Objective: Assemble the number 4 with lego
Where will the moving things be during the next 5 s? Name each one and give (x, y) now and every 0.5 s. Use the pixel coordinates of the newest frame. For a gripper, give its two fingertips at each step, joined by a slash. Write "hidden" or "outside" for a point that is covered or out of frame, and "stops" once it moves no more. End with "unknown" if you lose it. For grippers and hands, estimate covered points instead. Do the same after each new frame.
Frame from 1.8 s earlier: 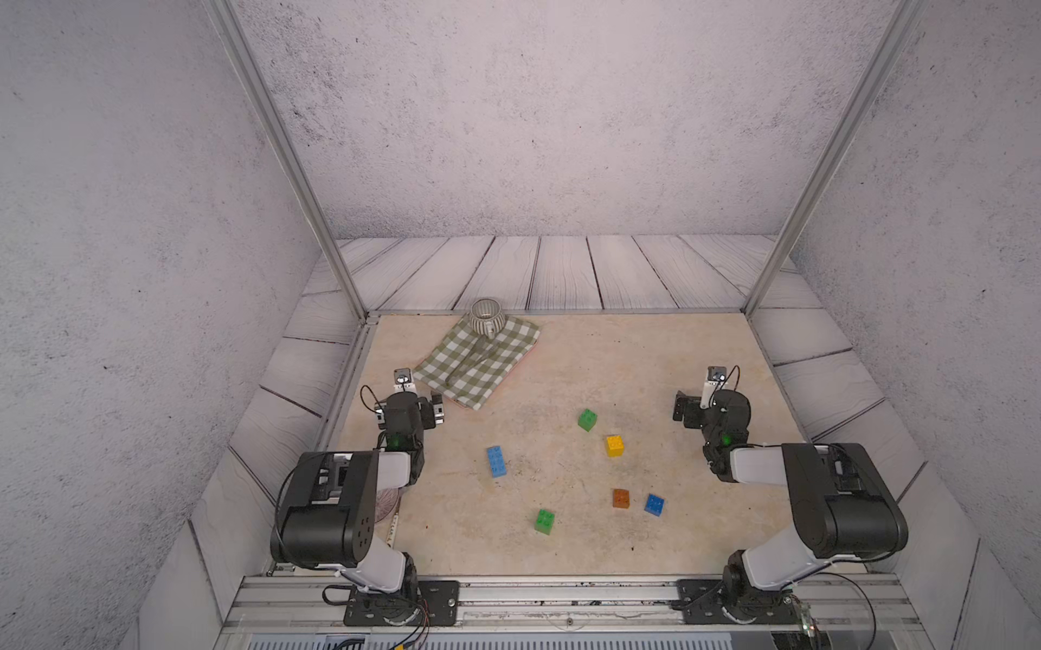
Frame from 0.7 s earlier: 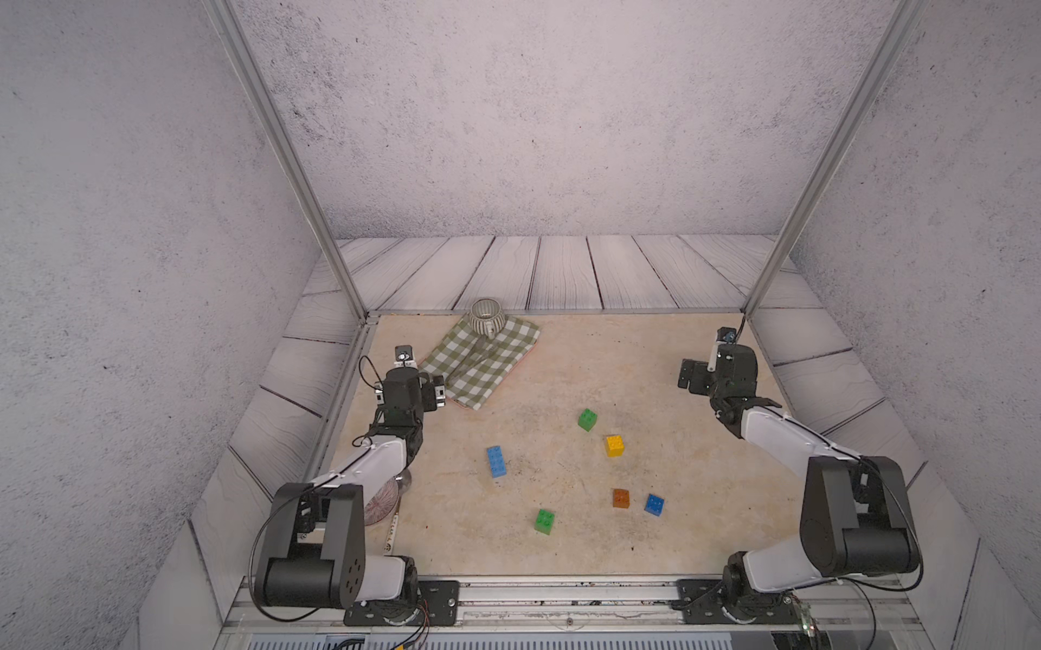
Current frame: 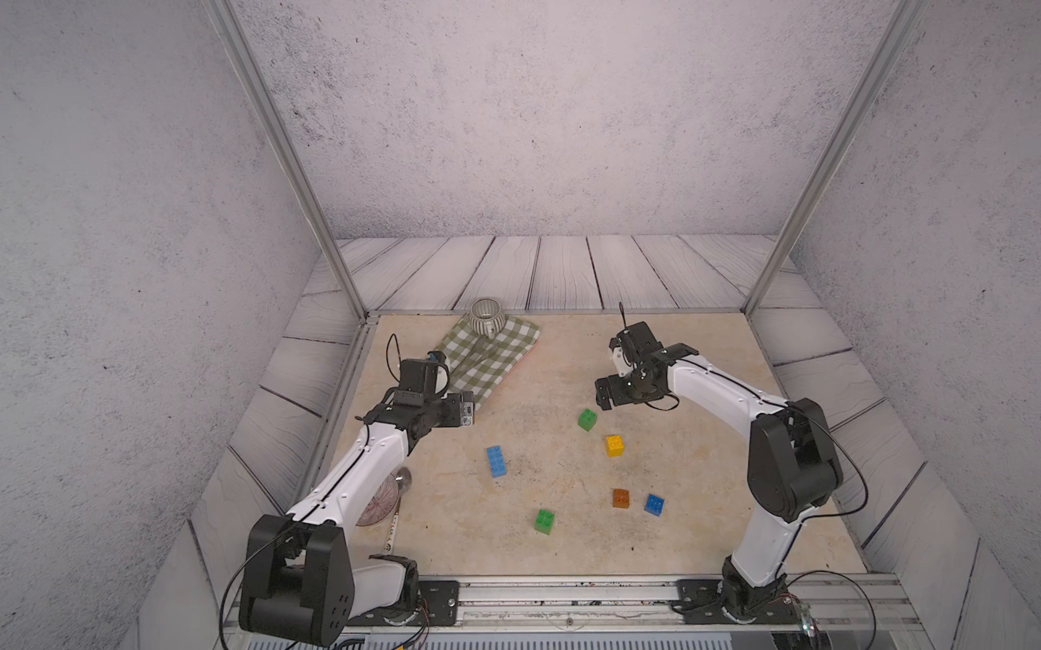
green lego brick: (587, 419) (587, 419) (587, 419) (587, 420) (586, 421) (576, 447) (577, 457) stops
robot's left gripper: (436, 406)/(474, 405) (438, 413)/(475, 413) (438, 414)/(475, 414) (438, 417)/(475, 416) (437, 417)/(474, 417) (437, 419)/(474, 417) (437, 419)/(475, 417) (438, 420)/(476, 419) (462, 425)/(498, 428) (475, 438)/(510, 443) (477, 438)/(510, 443)
robot's right gripper: (598, 401)/(634, 394) (575, 407)/(610, 408) (576, 405)/(603, 414) (574, 413)/(596, 422) (578, 418)/(590, 421) (567, 446)/(580, 446) (568, 462)/(588, 463) (570, 459)/(596, 460) (607, 488)/(635, 491) (611, 498)/(636, 499) (613, 499)/(630, 500)

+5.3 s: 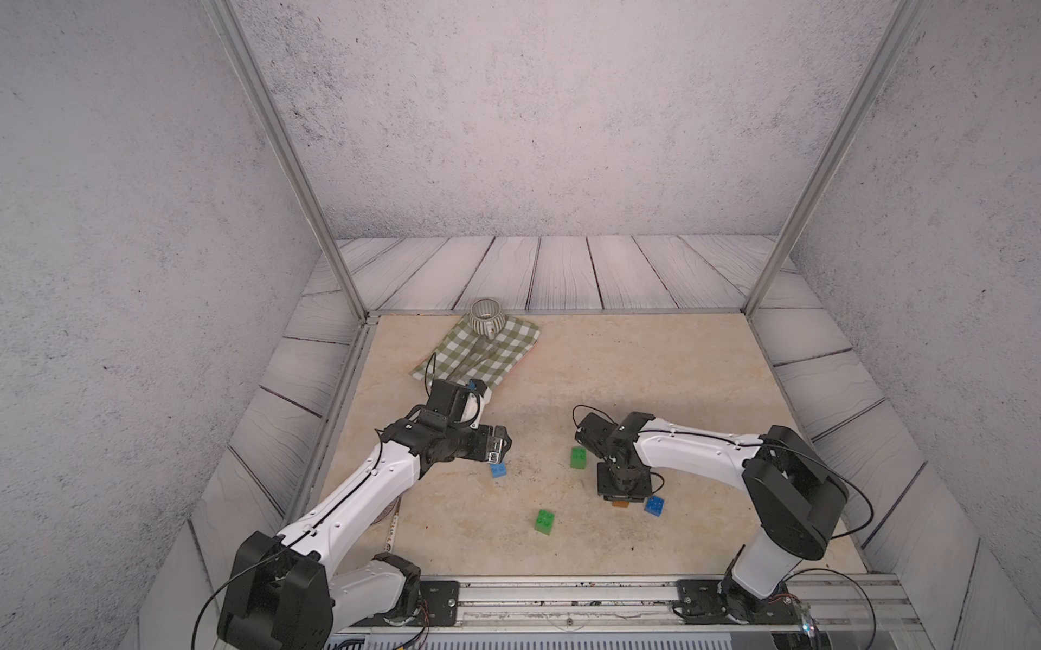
orange-brown lego brick: (620, 497) (603, 470) (590, 452) stops
robot's right gripper: (613, 498)/(628, 498) (594, 469)/(609, 470) (583, 452)/(598, 452) stops

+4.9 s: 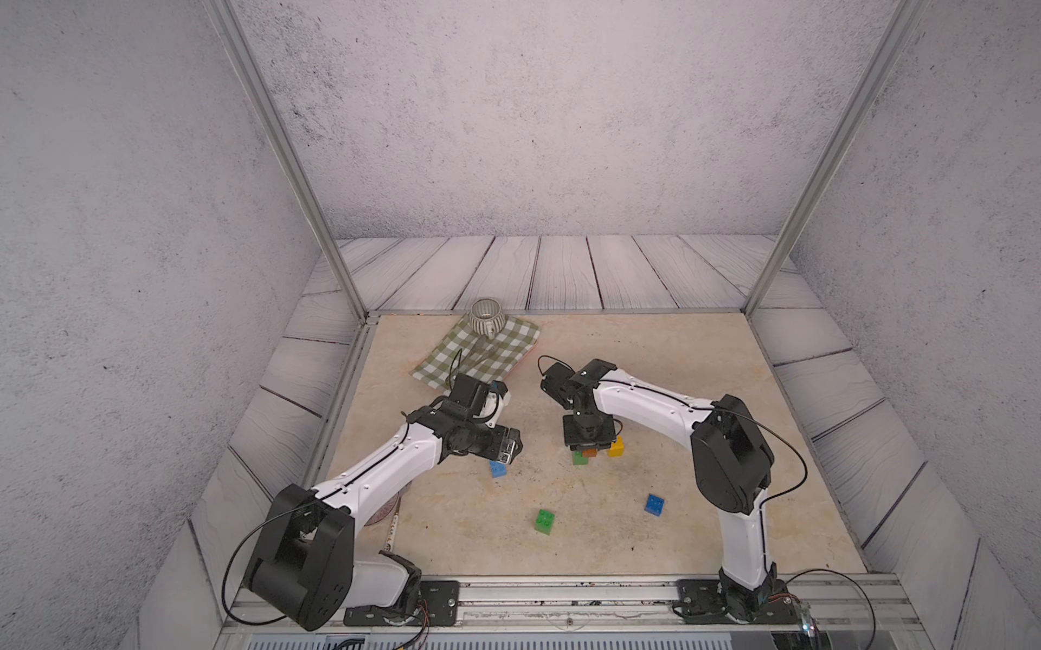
robot's left gripper: (491, 439)/(521, 448) (488, 438)/(520, 447) (477, 458)/(510, 459) (493, 470)/(526, 469) (498, 471)/(532, 471) (480, 467)/(515, 467) (477, 462)/(512, 462) (467, 466)/(498, 465) (472, 468)/(497, 468) (478, 464)/(495, 464) (481, 466)/(496, 467)
robot's right gripper: (580, 449)/(597, 448) (577, 449)/(601, 447) (584, 442)/(617, 442) stops

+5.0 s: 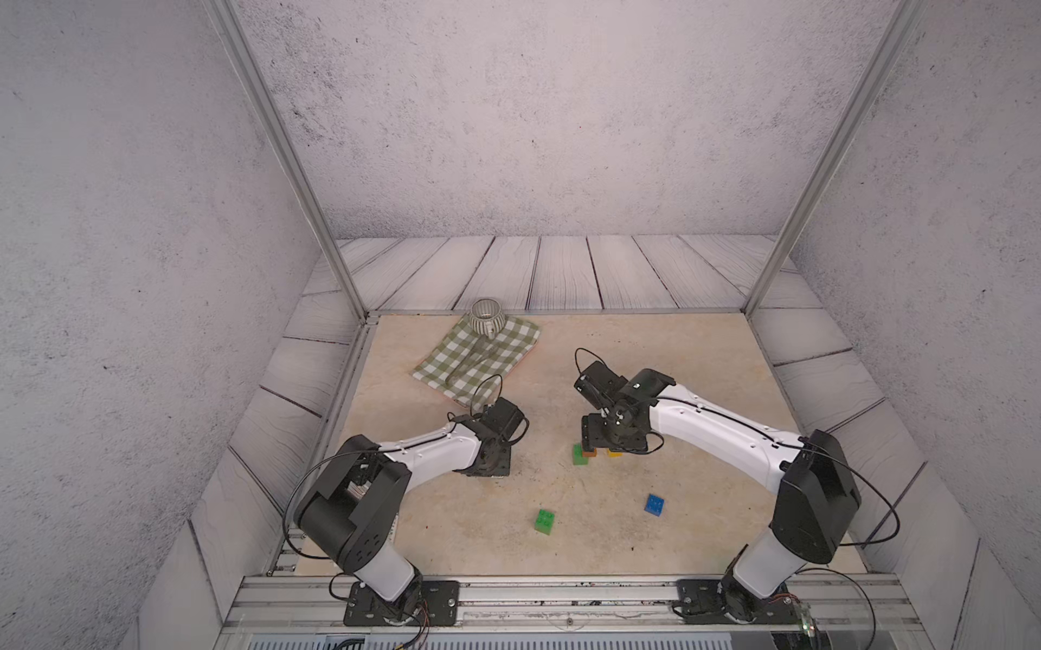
long light blue lego brick: hidden (527, 424) (547, 432) (558, 435) (565, 442) stops
robot's left gripper: (481, 466)/(496, 467) (508, 433)/(521, 439) (537, 434)/(544, 446) (551, 431)/(555, 444) (557, 442)/(560, 456) stops
robot's right gripper: (589, 444)/(624, 445) (595, 450)/(632, 456) (589, 459)/(632, 472) (587, 455)/(624, 475) (590, 443)/(620, 463) (586, 448)/(613, 467) (583, 446)/(609, 464) stops

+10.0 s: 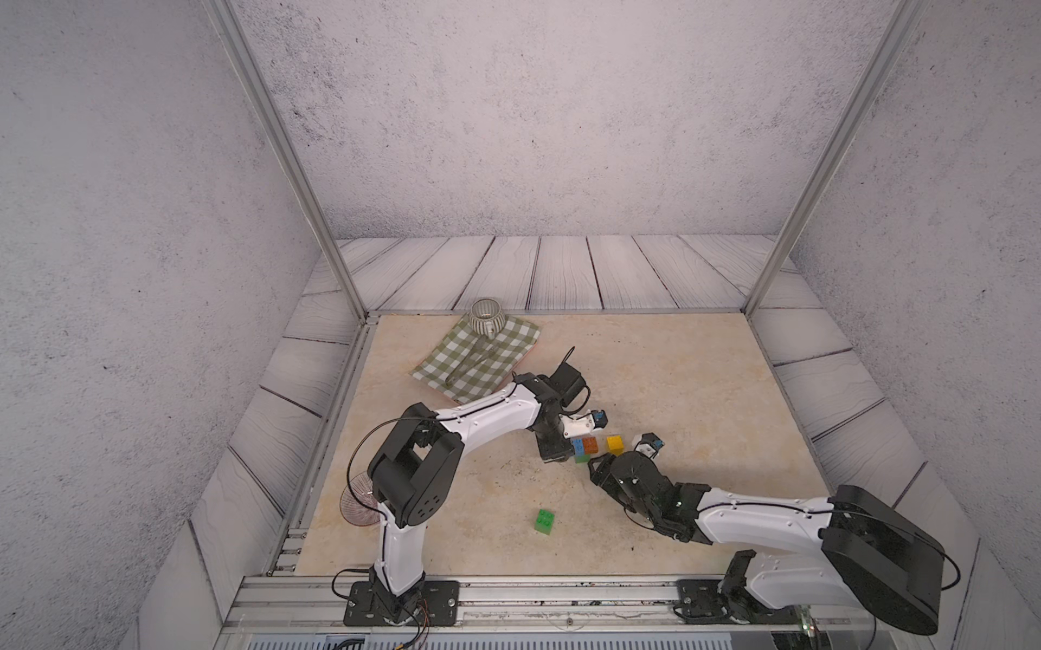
small dark blue lego brick: hidden (654, 505) (654, 505) (654, 505) (654, 505) (655, 505) (644, 474) (610, 445) (587, 439) stops
robot's left gripper: (559, 440)/(564, 461) (558, 417)/(566, 443) (531, 414)/(549, 439) (511, 430)/(538, 454) (507, 432)/(535, 456) (507, 434)/(535, 457) (511, 437)/(539, 460) (497, 439)/(527, 455) stops
robot's right gripper: (591, 462)/(612, 479) (597, 452)/(622, 469) (631, 468)/(662, 483) (640, 494)/(672, 506) (641, 499)/(668, 510) (650, 503)/(665, 510) (638, 476)/(652, 479) (602, 443)/(615, 443) (577, 444)/(591, 443) stops

